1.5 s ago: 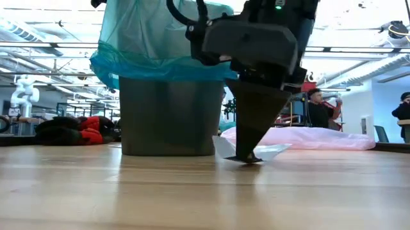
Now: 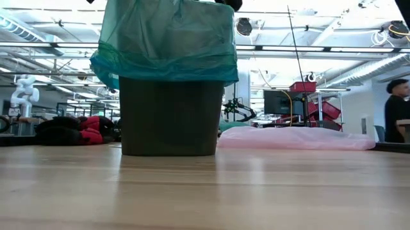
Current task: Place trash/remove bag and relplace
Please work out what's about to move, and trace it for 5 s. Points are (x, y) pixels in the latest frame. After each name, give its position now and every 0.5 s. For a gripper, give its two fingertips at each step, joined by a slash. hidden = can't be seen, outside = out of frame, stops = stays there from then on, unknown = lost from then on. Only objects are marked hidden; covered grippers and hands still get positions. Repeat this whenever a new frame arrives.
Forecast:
robot's left gripper: (127, 6)/(127, 6) (123, 11)/(123, 11) (119, 14)/(119, 14) (116, 13)/(116, 13) (116, 14)/(116, 14) (123, 12)/(123, 12) (132, 17)/(132, 17) (140, 22)/(140, 22) (145, 27)/(145, 27) (144, 25)/(144, 25) (146, 23)/(146, 23)
robot's right gripper: outside/(184, 3) outside outside outside (329, 113)/(330, 114) outside (196, 3)/(197, 4) outside/(190, 12) (241, 17)/(251, 32) (335, 60)/(351, 67) outside

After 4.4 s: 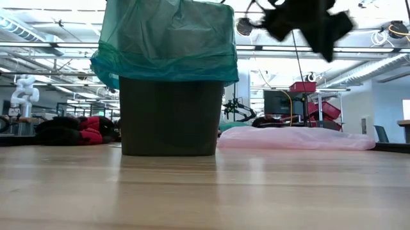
robot's right gripper: (317, 55)/(330, 64) (400, 88)/outside outside (399, 118)/(399, 118) (262, 1)/(262, 1) outside (356, 20)/(365, 28) outside outside (384, 143)/(385, 143) (285, 44)/(285, 44)

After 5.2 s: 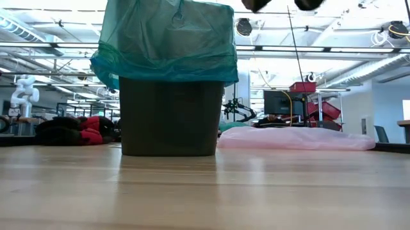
black trash bin: (168, 79) (168, 79) (187, 74) (254, 81) (263, 82) stops
green trash bag: (165, 42) (165, 42) (189, 40) (255, 46) (263, 48) stops
flat white card: (133, 146) (133, 146) (133, 146) (133, 146) (133, 146) (133, 146) (133, 146) (136, 146) (144, 146) (148, 146) (149, 146)
robot's left gripper: (147, 24)/(147, 24) (148, 23)/(148, 23) (149, 22)/(149, 22) (149, 23)/(149, 23) (137, 47)/(137, 47) (123, 94)/(127, 90) (135, 125)/(138, 127) (135, 145)/(137, 151) (145, 145)/(145, 148) (149, 129)/(149, 129) (147, 87)/(147, 87)
robot's right gripper: (255, 13)/(255, 13) (202, 11)/(203, 12) (221, 22)/(235, 39) (235, 3)/(249, 24) outside outside outside outside outside outside outside

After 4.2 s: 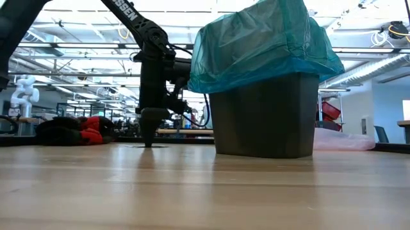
flat white card: (147, 146) (148, 146) (149, 146) (149, 146) (149, 146) (147, 146) (141, 144) (136, 111) (152, 43) (196, 4) hidden
robot's left gripper: (149, 147)/(150, 147) (146, 112)/(146, 112) (148, 90)/(149, 90) (148, 131)/(149, 136) (157, 138)/(158, 144) (155, 149)/(155, 156) (152, 145)/(152, 145) (141, 110)/(141, 110) (150, 34)/(150, 34) outside outside

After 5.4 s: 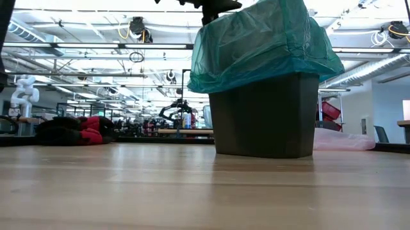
black trash bin: (263, 82) (263, 82) (262, 82) (259, 82) (254, 84) stops
green trash bag: (263, 48) (263, 48) (263, 48) (260, 48) (255, 49) stops
robot's left gripper: (240, 3)/outside outside outside outside outside outside outside outside outside stops
robot's right gripper: outside outside/(363, 2) outside outside outside outside outside outside outside outside (249, 25)/(259, 34)

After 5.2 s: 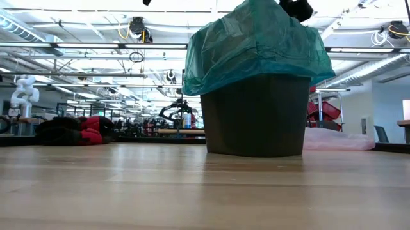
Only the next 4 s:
black trash bin: (254, 84) (322, 75) (311, 96) (311, 96) (311, 96) (311, 96) (311, 96) (304, 96) (257, 102)
green trash bag: (255, 49) (351, 51) (327, 91) (327, 91) (327, 91) (327, 91) (327, 91) (321, 91) (281, 96)
crumpled brown paper: hidden hidden (398, 134) (398, 134) (398, 134) (398, 134) (398, 134) (387, 134) hidden
flat white card: hidden hidden (400, 152) (400, 152) (400, 152) (400, 152) (400, 152) (387, 151) (340, 153)
robot's left gripper: outside outside outside (167, 1)/(167, 1) (164, 4)/(164, 4) stops
robot's right gripper: (249, 11)/(265, 30) outside (327, 5)/(357, 19) outside/(297, 15) outside outside outside (333, 20)/(377, 27) (303, 49)/(311, 51)

